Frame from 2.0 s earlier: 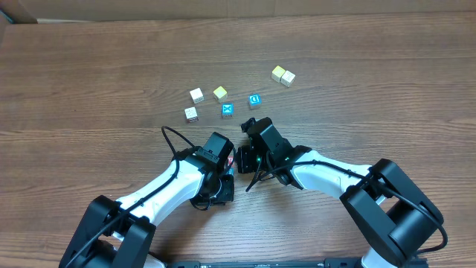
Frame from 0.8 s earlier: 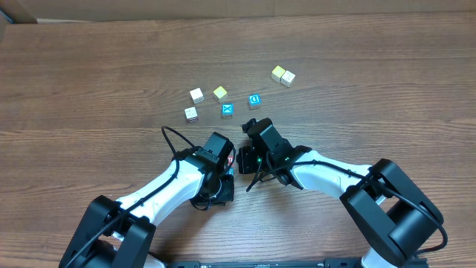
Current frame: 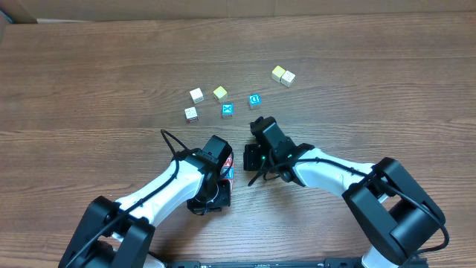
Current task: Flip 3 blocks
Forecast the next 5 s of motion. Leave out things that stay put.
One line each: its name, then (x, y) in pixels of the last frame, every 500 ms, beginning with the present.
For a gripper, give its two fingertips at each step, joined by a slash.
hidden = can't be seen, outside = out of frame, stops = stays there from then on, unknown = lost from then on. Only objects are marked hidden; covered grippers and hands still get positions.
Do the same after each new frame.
robot's left gripper: (219, 209)/(219, 209) (196, 209)/(196, 208) (155, 190)/(155, 190) (103, 177)/(114, 170) (71, 188)/(118, 158) (86, 188)/(131, 161) stops
robot's right gripper: (247, 155)/(247, 155) (264, 150)/(264, 150) (312, 140)/(313, 140) (351, 122)/(366, 124) (362, 194)/(392, 194) (349, 202)/(393, 201) (349, 202)/(394, 201) (355, 202)/(401, 202) (362, 175)/(408, 176) (383, 141)/(427, 139) (358, 145)/(395, 139)

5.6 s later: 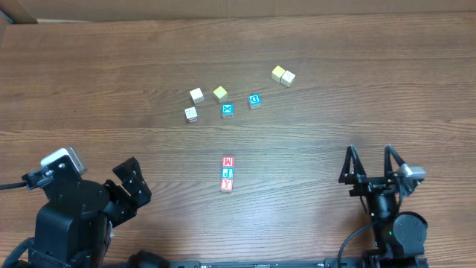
robot's left gripper: (89, 188)/(134, 162) (89, 188)/(134, 162) (89, 188)/(134, 162) (88, 192)/(134, 166) (98, 128)/(149, 118) (131, 144)/(173, 146) (143, 152)/(183, 157) (147, 153)/(186, 160) stops

